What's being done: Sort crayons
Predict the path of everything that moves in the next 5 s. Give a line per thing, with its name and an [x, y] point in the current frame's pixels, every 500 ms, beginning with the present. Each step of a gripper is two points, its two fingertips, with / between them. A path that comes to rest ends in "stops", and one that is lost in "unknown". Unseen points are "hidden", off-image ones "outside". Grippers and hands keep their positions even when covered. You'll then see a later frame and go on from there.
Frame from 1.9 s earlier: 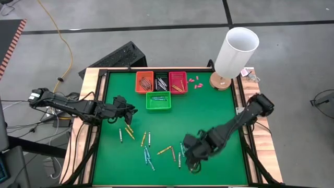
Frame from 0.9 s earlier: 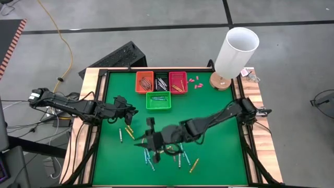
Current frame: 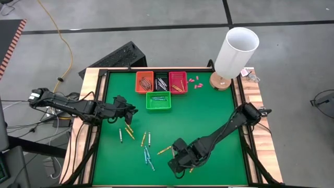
robot's right gripper: [177, 160]/[179, 158] [181, 159]/[184, 156] [181, 158]/[184, 155] [177, 161]/[180, 158] [176, 162]/[182, 158] [178, 162]/[183, 159] [181, 157]/[183, 156] [179, 153]/[179, 153] [178, 148]/[178, 148] [176, 143]/[176, 143] [173, 140]/[173, 140]

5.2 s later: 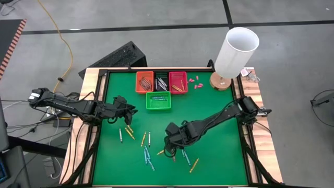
gray crayon: hidden hidden [161, 134] [161, 123] [161, 111] [159, 102] [158, 88] [159, 64] [161, 62] [162, 67] [162, 73]
robot's left gripper: [136, 108]/[138, 110] [137, 115]/[139, 117] [137, 122]/[138, 124] [137, 122]/[138, 125] [137, 123]/[138, 125] [138, 118]/[139, 119] [136, 104]/[138, 106] [135, 100]/[137, 102] [134, 96]/[136, 98] stops
robot's right gripper: [172, 137]/[172, 137] [166, 140]/[166, 140] [162, 134]/[162, 134] [161, 122]/[161, 122] [161, 109]/[161, 109] [160, 104]/[160, 104] [148, 87]/[148, 87] [158, 64]/[158, 64] [161, 63]/[161, 63] [162, 66]/[162, 66] [162, 72]/[163, 72]

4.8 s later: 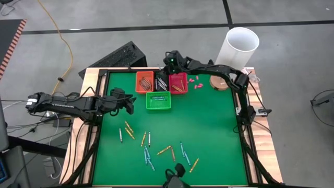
gray crayon: [162, 72] [163, 75] [164, 79] hidden [166, 82] stops
robot's left gripper: [134, 96]/[136, 98] [134, 96]/[137, 98] [134, 97]/[137, 99] [137, 103]/[139, 106] [138, 107]/[139, 111] [138, 111]/[140, 114] stops
robot's right gripper: [161, 70]/[161, 70] [163, 76]/[164, 75] [161, 79]/[163, 78] [151, 104]/[152, 101] [166, 136]/[166, 132] [148, 138]/[147, 134] [149, 136]/[149, 131] [152, 126]/[154, 123] [152, 130]/[154, 127] [149, 137]/[152, 134] [150, 139]/[153, 137]

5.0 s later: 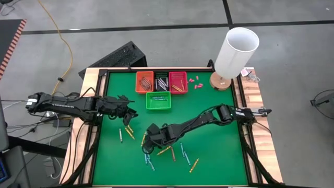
robot's left gripper: [137, 112]/[138, 115] [137, 112]/[138, 115] [137, 111]/[138, 114] [137, 111]/[138, 114] [137, 111]/[138, 113] [137, 109]/[139, 111] [139, 108]/[140, 110] [139, 104]/[140, 107] [137, 98]/[139, 101] [137, 98]/[139, 100] [135, 100]/[138, 103]
robot's right gripper: [150, 139]/[153, 137] [150, 139]/[152, 136] [150, 137]/[152, 135] [155, 137]/[157, 135] [159, 136]/[159, 136] [156, 132]/[156, 132] [154, 120]/[154, 120] [159, 103]/[159, 103] [163, 83]/[163, 83] [164, 82]/[164, 82] [161, 83]/[163, 82]

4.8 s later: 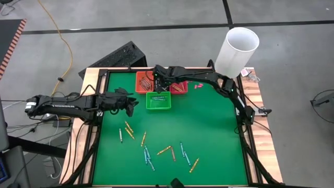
robot's left gripper: [137, 99]/[139, 102] [133, 100]/[136, 103] [129, 105]/[132, 107] [122, 111]/[125, 113] [121, 109]/[123, 112] [120, 109]/[123, 111] [117, 115]/[120, 117] [118, 122]/[119, 123] [119, 128]/[119, 128] [119, 131]/[119, 131] [124, 133]/[124, 133]
robot's right gripper: [162, 82]/[164, 81] [154, 91]/[156, 89] [148, 117]/[149, 115] [133, 130]/[134, 127] [132, 126]/[133, 123] [131, 129]/[132, 126] [135, 134]/[136, 131] [138, 131]/[139, 128] [154, 119]/[154, 115] [162, 110]/[163, 106] [164, 110]/[165, 106]

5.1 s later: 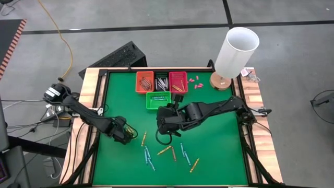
gray crayon: hidden [134, 124] hidden [129, 114] [129, 113] hidden hidden hidden hidden hidden hidden
yellow crayon: [129, 127] hidden [204, 119] hidden hidden hidden hidden hidden hidden hidden hidden
yellow crayon: [130, 134] [151, 130] stops
robot's left gripper: [125, 132]/[125, 132] [136, 128]/[136, 128] [137, 124]/[137, 124] [125, 113]/[125, 113] [125, 116]/[125, 116] [133, 121]/[133, 121] [134, 121]/[134, 121] [135, 122]/[135, 122] [140, 123]/[140, 123] stops
robot's right gripper: [164, 110]/[165, 106] [164, 110]/[165, 106] [187, 106]/[188, 103] [204, 109]/[205, 108] [218, 112]/[218, 112] [230, 115]/[230, 115] [236, 117]/[236, 117] [237, 119]/[237, 119] [236, 120]/[236, 120] [232, 107]/[232, 107] [232, 107]/[232, 107]

